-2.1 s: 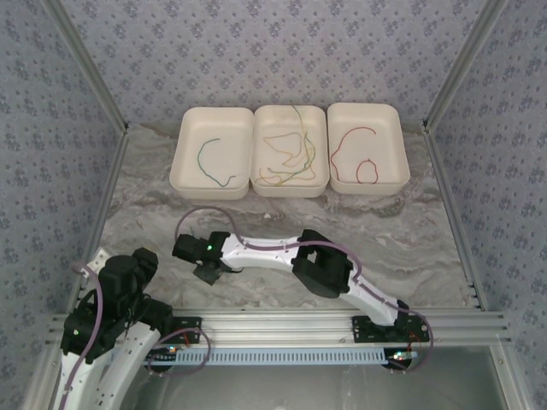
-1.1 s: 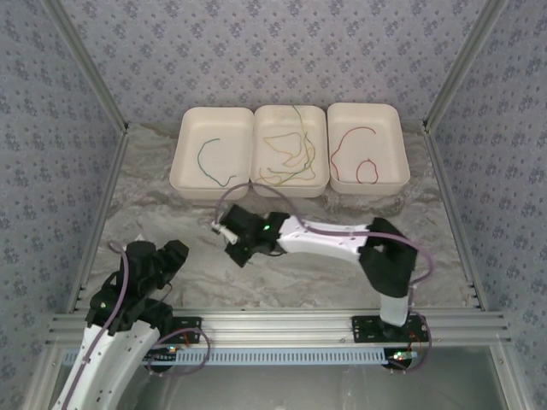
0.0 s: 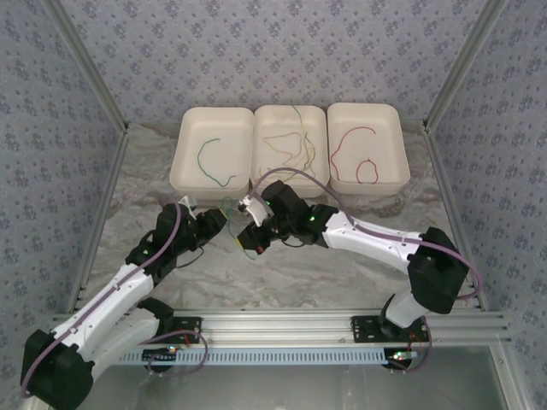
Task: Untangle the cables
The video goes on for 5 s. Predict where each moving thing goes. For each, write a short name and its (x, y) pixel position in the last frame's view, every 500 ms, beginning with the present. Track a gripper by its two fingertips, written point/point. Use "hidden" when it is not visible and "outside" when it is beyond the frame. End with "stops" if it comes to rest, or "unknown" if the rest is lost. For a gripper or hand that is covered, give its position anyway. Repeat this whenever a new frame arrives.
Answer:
green cable: (234, 223) (236, 223) (240, 210) (245, 211) (250, 209) (257, 206) (270, 202) (286, 203) (288, 212) (282, 215) (281, 212)
robot's left gripper: (219, 221)/(225, 216) (220, 215)/(220, 215) (215, 217)/(215, 217) (227, 220)/(228, 220) (238, 215)/(238, 215) (249, 219)/(250, 219) (272, 224)/(272, 224) (264, 236)/(278, 239) (241, 229)/(251, 219) (264, 216)/(270, 202) (274, 210)/(277, 203)
robot's right gripper: (237, 241)/(237, 241) (242, 240)/(242, 240) (282, 212)/(283, 212) (288, 209)/(304, 199) (261, 223)/(275, 233) (269, 191)/(270, 197) (277, 177)/(278, 177) (289, 167)/(290, 167) (279, 183)/(279, 182) (264, 190)/(265, 190) (261, 192)/(261, 192)

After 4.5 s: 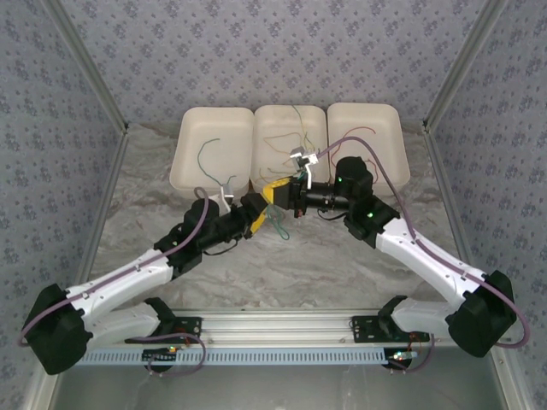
green cable: (281, 215) (281, 212) (287, 201) (294, 198) (299, 200) (284, 198) (276, 203) (259, 189) (240, 172) (220, 156) (218, 154)
robot's left gripper: (264, 216)/(270, 201) (275, 210)/(276, 204) (255, 220)/(255, 220) (244, 219)/(243, 213) (223, 195)/(237, 191) (261, 199)/(280, 207) (275, 195)/(276, 195) (209, 154)/(210, 154) (209, 137)/(210, 137) (186, 153)/(209, 137) (132, 204)/(162, 187)
robot's right gripper: (264, 191)/(265, 190) (261, 192)/(261, 192) (278, 188)/(279, 187) (279, 171)/(280, 170) (281, 159)/(282, 159) (274, 172)/(274, 172) (267, 180)/(268, 179) (298, 177)/(312, 173) (290, 202)/(304, 198) (294, 198)/(322, 193) (371, 198)/(405, 205)

